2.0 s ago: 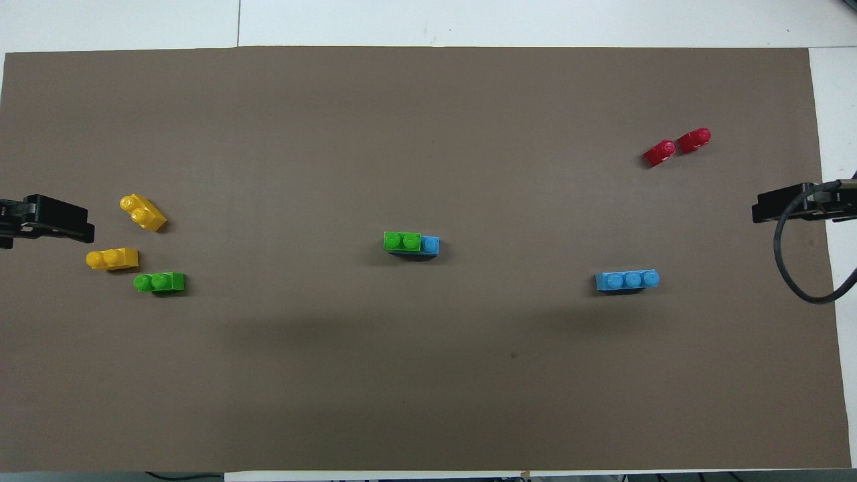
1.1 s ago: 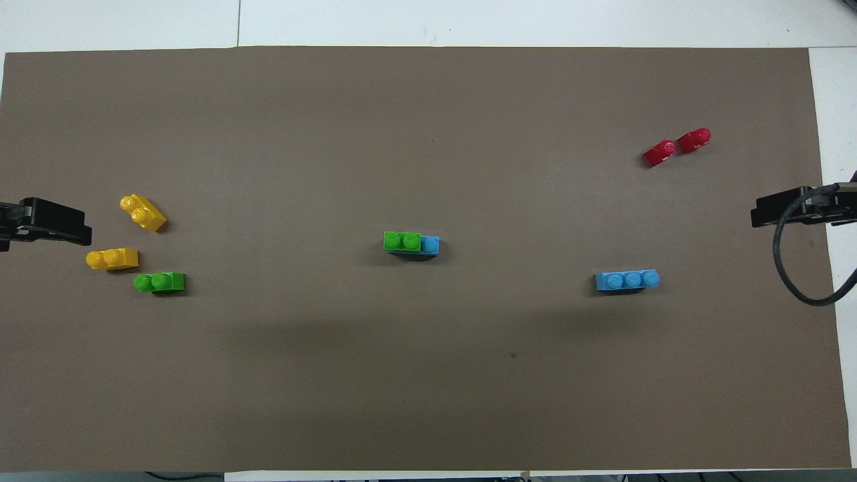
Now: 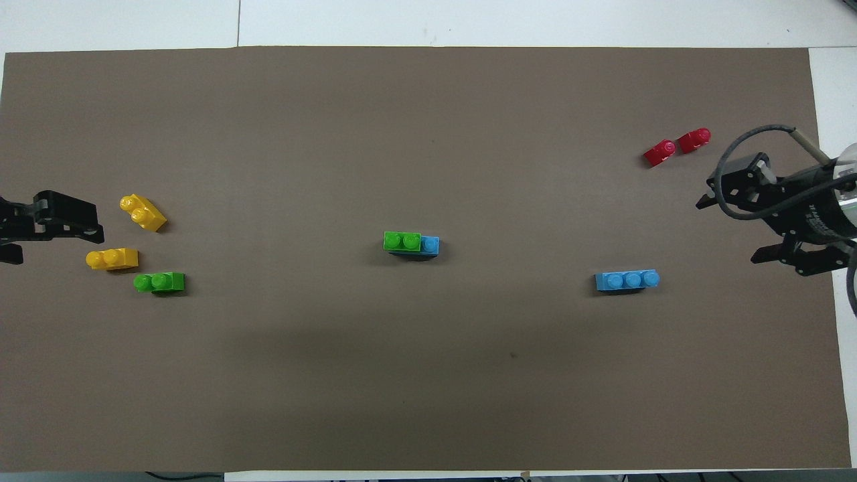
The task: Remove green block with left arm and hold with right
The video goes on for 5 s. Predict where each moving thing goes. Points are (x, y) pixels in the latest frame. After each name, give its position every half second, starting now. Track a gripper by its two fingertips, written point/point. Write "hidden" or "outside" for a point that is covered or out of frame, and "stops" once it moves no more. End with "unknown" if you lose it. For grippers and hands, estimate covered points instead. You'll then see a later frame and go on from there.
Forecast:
robot's left gripper: (94, 234)/(17, 253) (143, 245)/(72, 281) (183, 236)/(132, 292) (245, 235)/(221, 302) (296, 241)/(289, 304) (354, 232)/(356, 287) (366, 228)/(374, 280) (383, 228)/(393, 278) (399, 229)/(408, 277) stops
robot's right gripper: (754, 253)/(702, 203) (671, 269)/(642, 208) (597, 255)/(580, 195) (528, 258)/(520, 201) (496, 267)/(492, 213) (475, 272)/(474, 220) (454, 275)/(455, 226) (447, 274)/(449, 227) (441, 266)/(444, 220) (433, 264)/(435, 218) (430, 260)/(434, 218)

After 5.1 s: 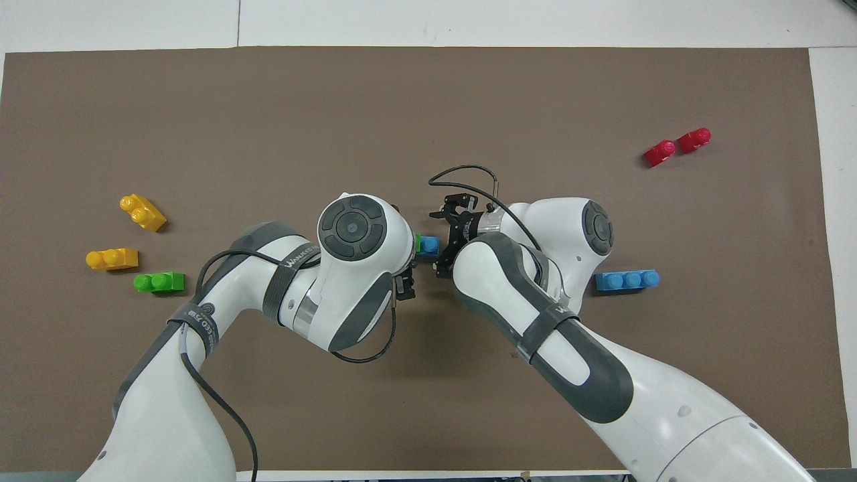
green block: (403, 241) (403, 240) (401, 238) (400, 238) (389, 238) (355, 240) (293, 238) (218, 237) (194, 242) (200, 240) (200, 237)
long blue block: (412, 246) (412, 244) (411, 240) (409, 240) (408, 239) (408, 236) (435, 215) (520, 187) (586, 193) (613, 208) (618, 212)
robot's left gripper: (398, 230)/(407, 278) (396, 230)/(405, 278) (395, 227)/(405, 275) (395, 230)/(398, 248) (388, 231)/(391, 249) (349, 231)/(353, 251) (290, 225)/(288, 246) (207, 220)/(195, 238) (196, 230)/(183, 245) (202, 225)/(190, 240) (203, 217)/(194, 233)
robot's right gripper: (429, 259)/(434, 217) (427, 251)/(429, 224) (425, 248)/(426, 230) (424, 249)/(425, 231) (418, 250)/(419, 233) (423, 246)/(424, 228) (434, 227)/(435, 209) (550, 186)/(548, 167) (602, 203)/(599, 185) (628, 215)/(625, 198) (625, 223)/(622, 206)

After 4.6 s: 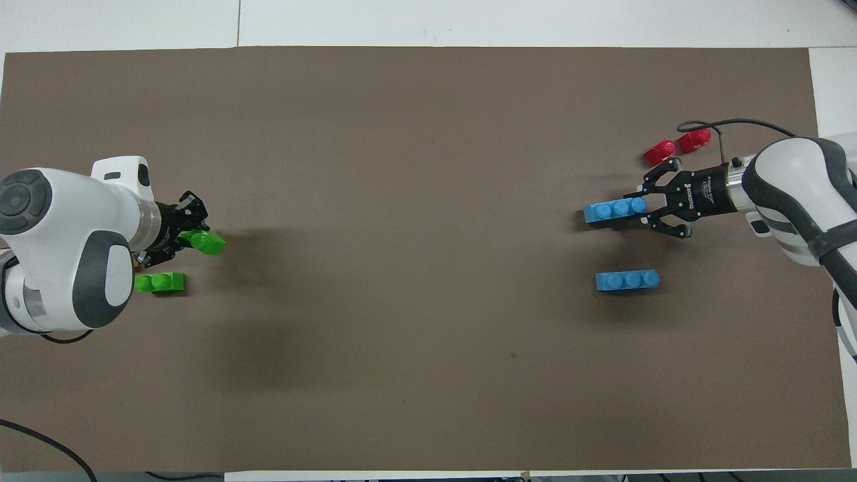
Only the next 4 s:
robot's left gripper: (201, 224)/(190, 239) (202, 217)/(194, 233) (198, 218)/(188, 233) (200, 210)/(180, 239) (184, 185)/(152, 226) (146, 174)/(92, 206) (112, 204)/(39, 221) (98, 244)/(23, 250) (92, 247)/(18, 255)
robot's right gripper: (628, 217)/(625, 199) (625, 223)/(622, 206) (633, 223)/(631, 206) (636, 228)/(632, 196) (668, 221)/(660, 167) (729, 219)/(693, 167) (827, 234)/(755, 216) (828, 239)/(754, 228) (843, 236)/(766, 231)

